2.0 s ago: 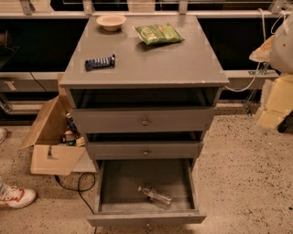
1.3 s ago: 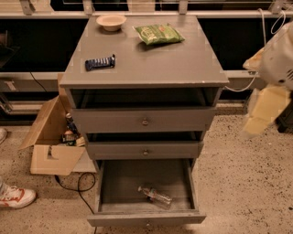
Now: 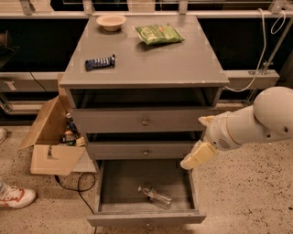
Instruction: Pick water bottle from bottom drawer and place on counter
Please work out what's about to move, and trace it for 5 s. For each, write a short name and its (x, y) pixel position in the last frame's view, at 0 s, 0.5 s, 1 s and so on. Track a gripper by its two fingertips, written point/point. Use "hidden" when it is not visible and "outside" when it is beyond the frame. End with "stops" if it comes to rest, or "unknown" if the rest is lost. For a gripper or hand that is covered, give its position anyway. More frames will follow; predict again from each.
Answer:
robot gripper with yellow fingers: (199, 119)/(182, 166) (198, 125)/(182, 172) (195, 144)/(182, 189) (191, 154)/(178, 197) (186, 165)/(174, 204) (181, 172)/(168, 208) (173, 174)/(160, 206) (169, 176)/(156, 205) (167, 178)/(152, 204) (165, 179)/(149, 204) (161, 184)/(149, 201)

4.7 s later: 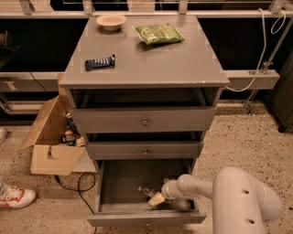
clear plastic water bottle: (156, 197) (156, 194) (162, 192) (169, 188) (176, 185) (176, 184) (176, 176) (172, 164) (160, 154) (163, 131) (167, 108)
robot gripper with yellow fingers: (164, 180)/(149, 204) (159, 186)/(150, 200) (163, 186)/(156, 197) (170, 182)/(165, 195) (178, 179)/(174, 192) (178, 178)/(174, 191) (178, 169)/(174, 184) (174, 156)/(171, 174) (163, 143)/(160, 165) (166, 120)/(163, 142) (170, 96)/(165, 120)

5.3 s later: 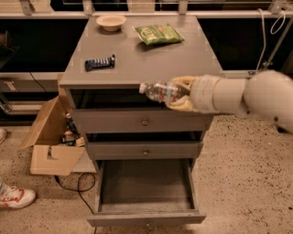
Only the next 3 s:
clear plastic water bottle: (169, 93) (167, 75) (165, 58) (164, 45) (162, 40) (164, 45) (167, 55)
robot gripper with yellow fingers: (172, 80)/(167, 105) (169, 63)/(163, 86) (167, 45)/(160, 66) (164, 33)/(157, 52) (163, 30)/(155, 46) (165, 33)/(155, 52) (168, 37)/(155, 65)

